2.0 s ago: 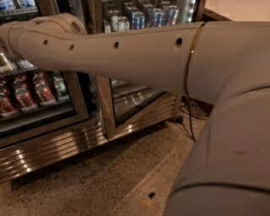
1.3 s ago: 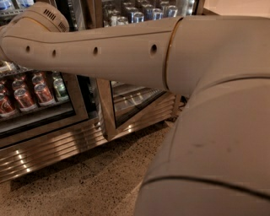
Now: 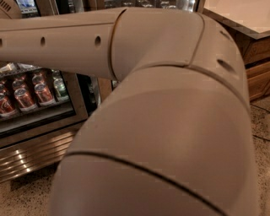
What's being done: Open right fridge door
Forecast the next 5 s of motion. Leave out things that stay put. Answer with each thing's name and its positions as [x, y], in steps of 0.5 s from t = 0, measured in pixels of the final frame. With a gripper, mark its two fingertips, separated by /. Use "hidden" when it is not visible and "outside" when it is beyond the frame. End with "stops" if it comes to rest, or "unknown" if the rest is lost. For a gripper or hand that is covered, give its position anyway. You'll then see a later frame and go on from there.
robot gripper: [17, 49]/[6, 55] [32, 61]/[20, 67] [43, 74]/[30, 80] [52, 87]/[39, 94] [56, 100]/[42, 108] [62, 109]/[48, 117] [67, 112]/[54, 119] [75, 113]/[63, 120] [81, 115]/[70, 122] [85, 117]/[74, 124] [88, 118]/[78, 125]

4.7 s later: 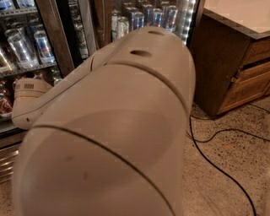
steel-framed glass fridge door: [148, 59] [148, 60] [148, 60] [149, 60] [149, 61] [149, 61] [150, 61] [151, 62] [151, 62] [156, 66] [159, 69]
robot gripper: [86, 117]/[75, 124] [89, 119]/[79, 126] [95, 119]/[84, 127] [100, 120]/[89, 127] [103, 121]/[93, 128] [105, 124]/[94, 131] [106, 127]/[96, 134] [109, 129]/[98, 136] [112, 131]/[101, 138] [123, 134]/[112, 141] [130, 136]/[119, 143]

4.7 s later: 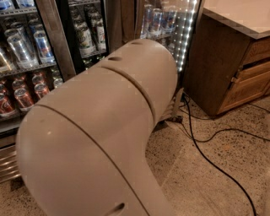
steel-framed glass fridge door: [158, 68] [159, 69] [165, 73] [173, 77] [181, 80] [182, 80] [189, 81] [200, 82] [207, 80] [213, 78] [219, 76]
robot gripper: [127, 135]/[117, 142] [131, 137]/[120, 144] [140, 139]/[130, 146] [154, 141]/[143, 148] [165, 143]/[155, 150] [166, 143]/[155, 150] [173, 147]/[162, 154] [183, 152]/[173, 159] [192, 161]/[182, 167] [200, 172]/[190, 177] [208, 182]/[198, 186]

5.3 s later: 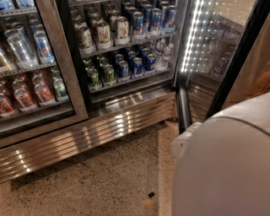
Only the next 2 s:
steel-framed glass fridge door: [219, 76] [222, 75] [228, 73] [232, 73] [235, 72]
robot gripper: [207, 187]/[197, 189] [204, 198]/[195, 195] [191, 202]/[184, 194] [187, 200]/[180, 193] [177, 196]/[167, 189]

